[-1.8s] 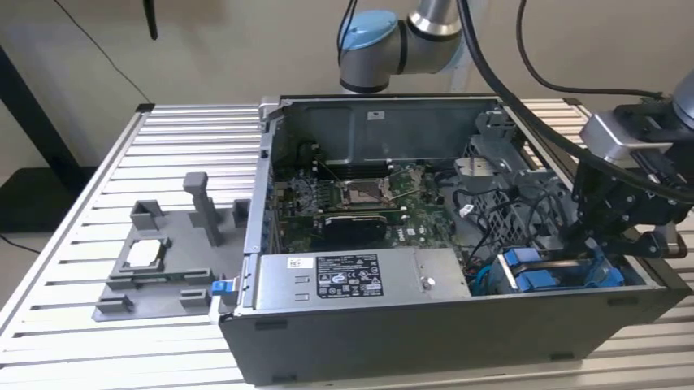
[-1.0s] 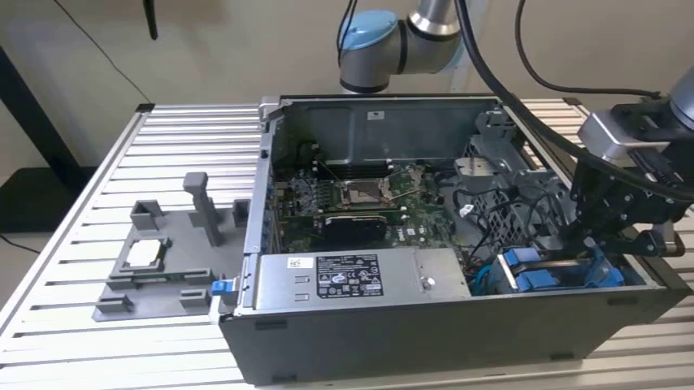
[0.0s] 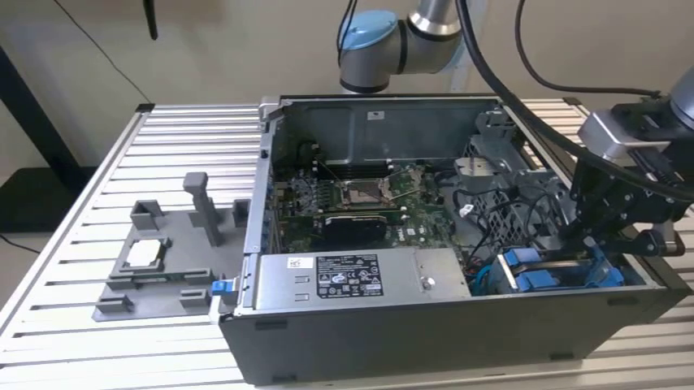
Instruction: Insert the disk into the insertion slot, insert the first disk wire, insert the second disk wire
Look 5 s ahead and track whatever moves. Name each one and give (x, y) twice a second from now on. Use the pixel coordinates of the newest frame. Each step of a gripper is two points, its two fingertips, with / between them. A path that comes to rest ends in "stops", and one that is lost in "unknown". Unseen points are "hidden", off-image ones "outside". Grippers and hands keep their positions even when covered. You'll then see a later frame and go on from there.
gripper: (568, 239)/(572, 247) (567, 240)/(571, 248) (567, 240)/(571, 248) (568, 241)/(572, 248) (567, 242)/(572, 249) (566, 246)/(570, 253) (568, 236)/(575, 250) (573, 225)/(580, 238) (564, 221)/(572, 235) (552, 219)/(559, 233) (541, 216)/(547, 230)

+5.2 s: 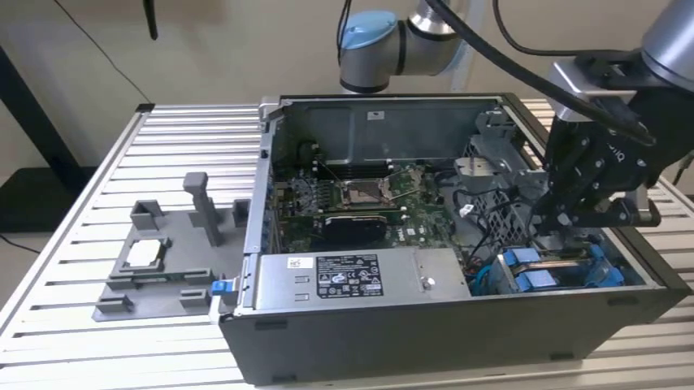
gripper: (540, 213)/(547, 227) (539, 200)/(546, 214) (527, 190)/(533, 203) (520, 185)/(526, 197) (512, 182)/(518, 195) (506, 182)/(513, 194) (502, 185)/(509, 197) (499, 182)/(505, 194) (495, 182)/(501, 193) (495, 187)/(498, 192) (497, 188)/(500, 193)

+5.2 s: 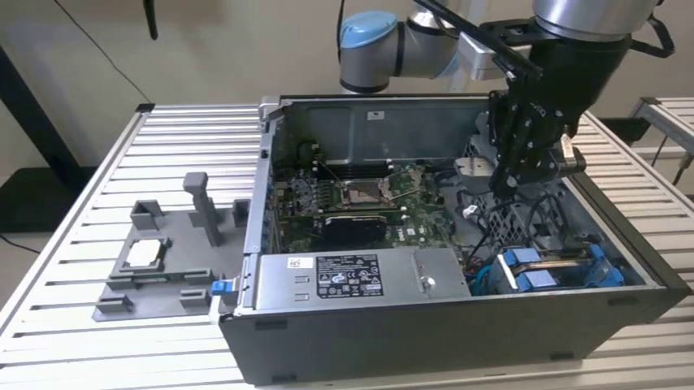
gripper: (500, 191)/(503, 196) (508, 193)/(512, 198) (516, 194)/(520, 199) (513, 196)/(517, 200) (504, 190)/(508, 194) (501, 189)/(505, 193) stops

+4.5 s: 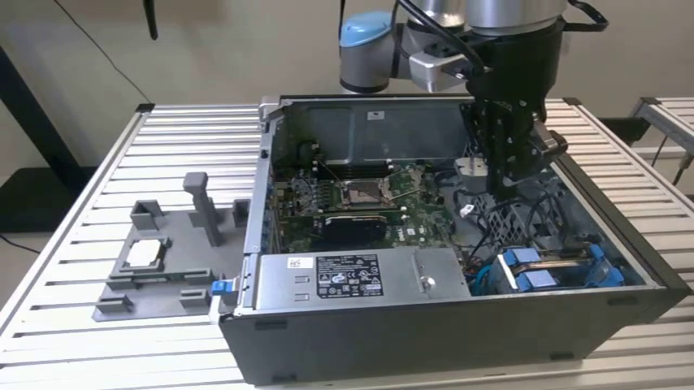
black disk cable with white tag: (487, 211) (487, 211) (487, 210) (487, 209) (489, 209) (491, 208) (494, 208) (498, 208) (502, 208) stops
gripper: (496, 192)/(503, 198) (498, 192)/(505, 198) (499, 193)/(504, 197) (501, 196)/(505, 199) (504, 205)/(508, 208) (512, 211)/(515, 214) (521, 214)/(524, 218) (529, 219)/(533, 222) (536, 228)/(540, 231) (543, 239)/(548, 243) (546, 249)/(550, 253)

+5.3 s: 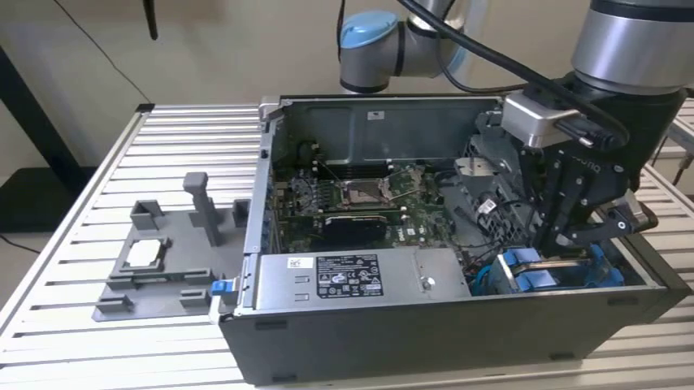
gripper: (543, 247)/(547, 251) (535, 238)/(539, 242) (536, 232)/(540, 236) (537, 233)/(541, 238) (539, 234)/(542, 239) (543, 237)/(546, 241) (545, 238)/(548, 242) stops

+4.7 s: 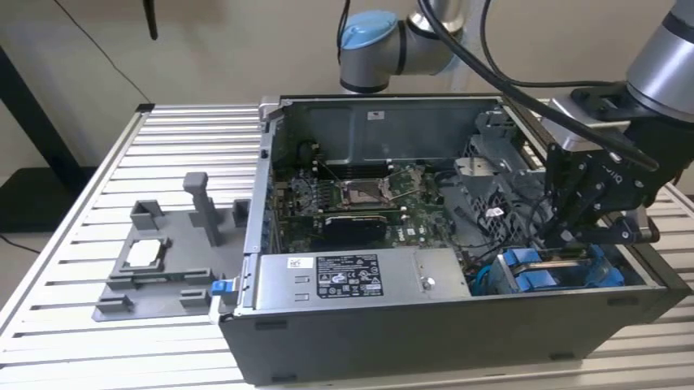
gripper: (547, 239)/(550, 243) (549, 240)/(552, 244) (550, 241)/(553, 246) (553, 242)/(556, 246) (553, 242)/(556, 247) (553, 243)/(556, 247) (552, 243)/(555, 248) (552, 245)/(554, 249) (551, 248)/(554, 252) stops

